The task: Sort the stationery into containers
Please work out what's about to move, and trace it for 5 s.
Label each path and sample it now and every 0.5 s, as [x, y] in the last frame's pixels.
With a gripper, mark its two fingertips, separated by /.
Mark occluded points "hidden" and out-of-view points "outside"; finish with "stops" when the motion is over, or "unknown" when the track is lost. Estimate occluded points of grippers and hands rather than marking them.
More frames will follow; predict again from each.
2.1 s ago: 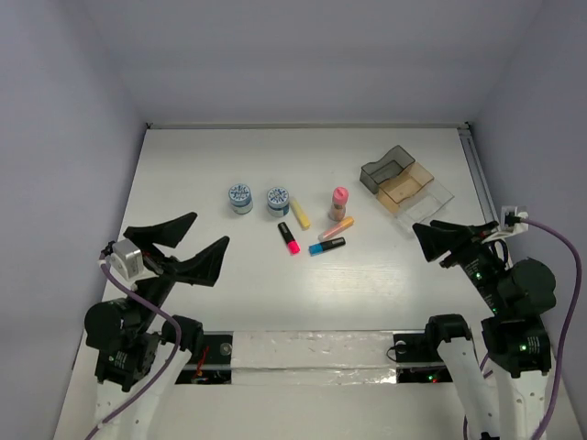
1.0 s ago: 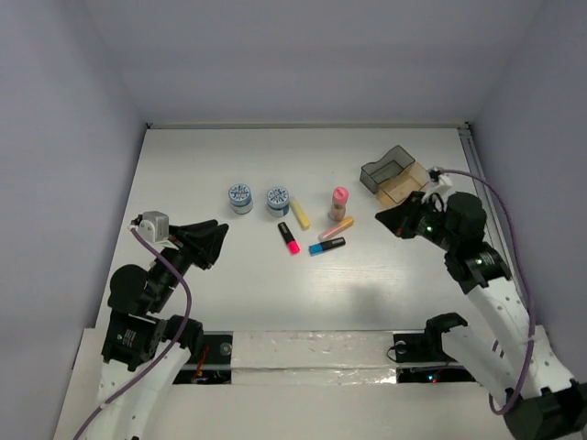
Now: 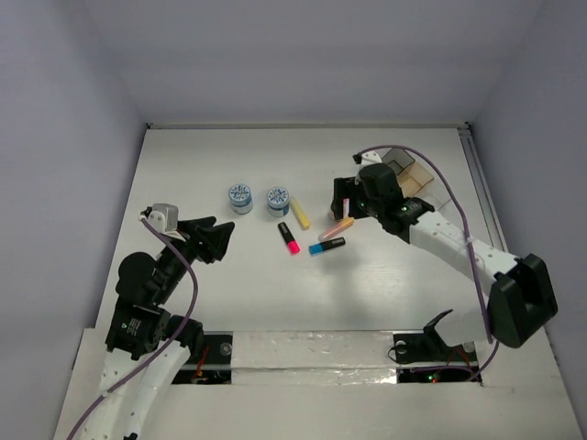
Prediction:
clear tube with pink cap: [338, 203] [338, 203] [344, 199] [382, 166] [390, 156] [388, 163] [388, 166] [387, 167] stops
right gripper: [337, 218]/[352, 217] [331, 212]/[346, 210] [338, 202]/[352, 202] [375, 169]/[390, 174] [383, 155]/[396, 163] [381, 157]/[395, 166] [384, 157]/[397, 166] [383, 159]/[397, 166] [379, 157]/[396, 165] [379, 154]/[399, 163] [385, 148]/[402, 154]

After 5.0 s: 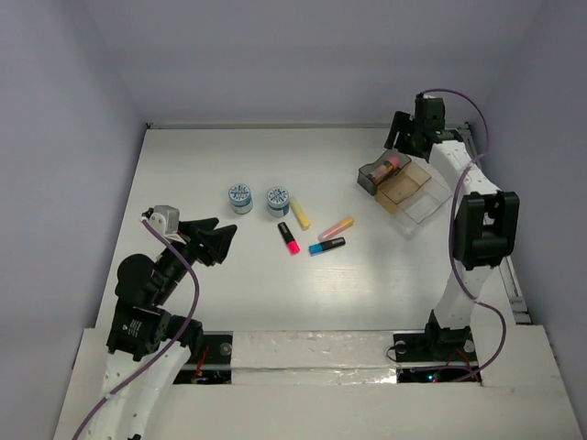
blue jar with patterned lid: [278, 202] [278, 202] [278, 202] [280, 197] [299, 166] [412, 162] [412, 171] [410, 178] stops
left gripper: [217, 219]/[237, 225] [220, 219]/[226, 222] [216, 218]/[229, 223] [216, 218]/[229, 223] [216, 219]/[230, 224] [217, 222]/[232, 229] [219, 224]/[234, 232] [220, 224]/[234, 232] [221, 224]/[234, 231] [222, 223]/[229, 228] [214, 221]/[224, 225]
right gripper: [385, 148]/[403, 154] [305, 194]/[319, 192] [275, 215]/[291, 208] [275, 206]/[291, 201] [291, 176]/[309, 173] [397, 161]/[419, 171] [398, 167]/[420, 177] [397, 172]/[420, 181] [393, 168]/[418, 180] [367, 171]/[373, 171] [258, 220]/[246, 191]

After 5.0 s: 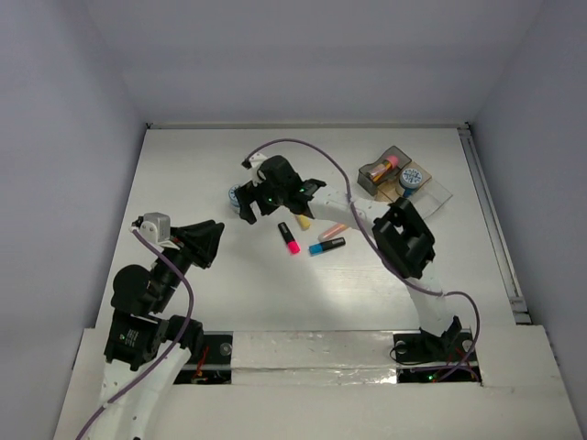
blue jar with patterned lid: [240, 199] [241, 199] [245, 196] [318, 187] [397, 176] [397, 185] [396, 185] [397, 181] [396, 182] [395, 186] [394, 188]
right gripper: [251, 223]/[238, 192] [238, 213]/[255, 204] [240, 208]/[256, 201] [308, 197]/[327, 196] [383, 181]/[405, 188] [384, 189]/[405, 196] [383, 186]/[405, 193] [384, 183]/[405, 190] [383, 183]/[404, 190] [383, 188]/[403, 195] [378, 188]/[402, 197]

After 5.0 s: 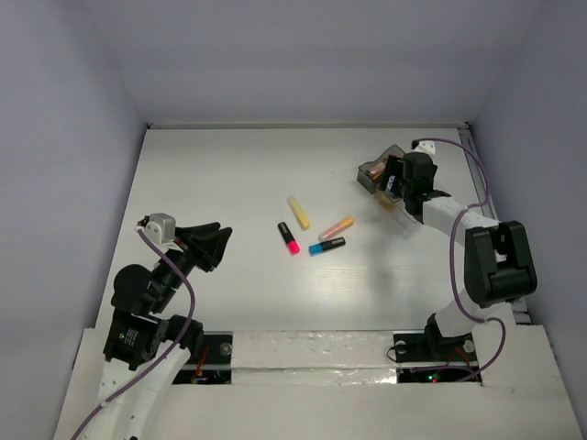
yellow highlighter: [299, 213] [299, 213] [299, 213] [303, 210] [330, 201] [424, 199] [426, 207] [424, 206] [422, 209] stops
left gripper: [219, 224]/[231, 229] [220, 224]/[230, 228] [221, 224]/[228, 227] [218, 223]/[231, 228] [218, 225]/[231, 231] [220, 230]/[233, 239] [219, 232]/[232, 240] [219, 232]/[232, 240] [218, 231]/[229, 238] [213, 228]/[219, 232] [213, 227]/[218, 231]
right gripper: [379, 188]/[404, 197] [369, 188]/[378, 192] [297, 215]/[311, 211] [300, 216]/[309, 214] [325, 209]/[335, 209] [414, 201]/[423, 209] [416, 206]/[424, 214] [413, 202]/[423, 213] [382, 213]/[395, 220] [286, 246]/[304, 240] [284, 247]/[296, 242]

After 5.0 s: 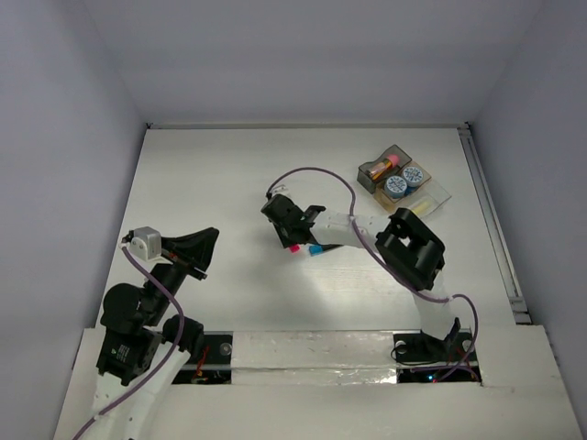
black highlighter with pink cap: [289, 236] [386, 180] [428, 194] [426, 205] [426, 212] [426, 212] hidden hidden [426, 212] hidden [426, 212]
orange highlighter: hidden [337, 228] [337, 228] [337, 228] [337, 228] [333, 226] [326, 221] [313, 218] [327, 209] [371, 202] [425, 208]
left gripper: [213, 227]/[218, 231] [232, 225]/[246, 233] [237, 227]/[249, 236] [236, 227]/[249, 235] [236, 226]/[249, 235] [236, 226]/[249, 235] [236, 226]/[249, 235] [234, 226]/[247, 235] stops
right gripper: [284, 247]/[296, 242] [381, 184]/[390, 191] [417, 195]/[427, 204] [415, 200]/[426, 210] [380, 212]/[393, 220] [332, 223]/[347, 227] [315, 218]/[333, 222] [303, 217]/[320, 219] [320, 208]/[333, 210] [366, 196]/[378, 202] [423, 197]/[434, 209]

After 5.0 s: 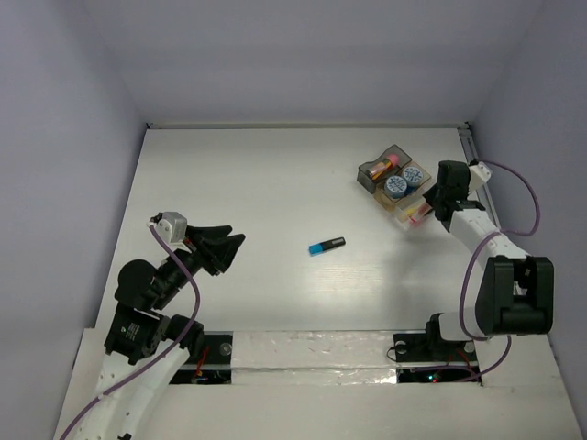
black highlighter with blue cap: [327, 246] [327, 246] [327, 246] [327, 245] [324, 243] [324, 242] [328, 240] [409, 202] [426, 200] [413, 206] [408, 207]
left gripper: [231, 227]/[245, 236] [231, 227]/[245, 236] [231, 227]/[245, 236] [230, 225]/[240, 232] [229, 225]/[240, 232] [229, 225]/[240, 232] [229, 225]/[240, 232] [229, 225]/[240, 232] [228, 225]/[241, 232] [221, 220]/[240, 231] [201, 203]/[231, 225]
right gripper: [424, 197]/[434, 209] [418, 191]/[429, 214] [387, 197]/[397, 207] [325, 247]/[343, 250] [317, 240]/[333, 244] [314, 238]/[331, 240] [319, 238]/[333, 240] [403, 197]/[414, 205] [421, 190]/[434, 202] [424, 187]/[441, 199] [471, 200]/[484, 198]

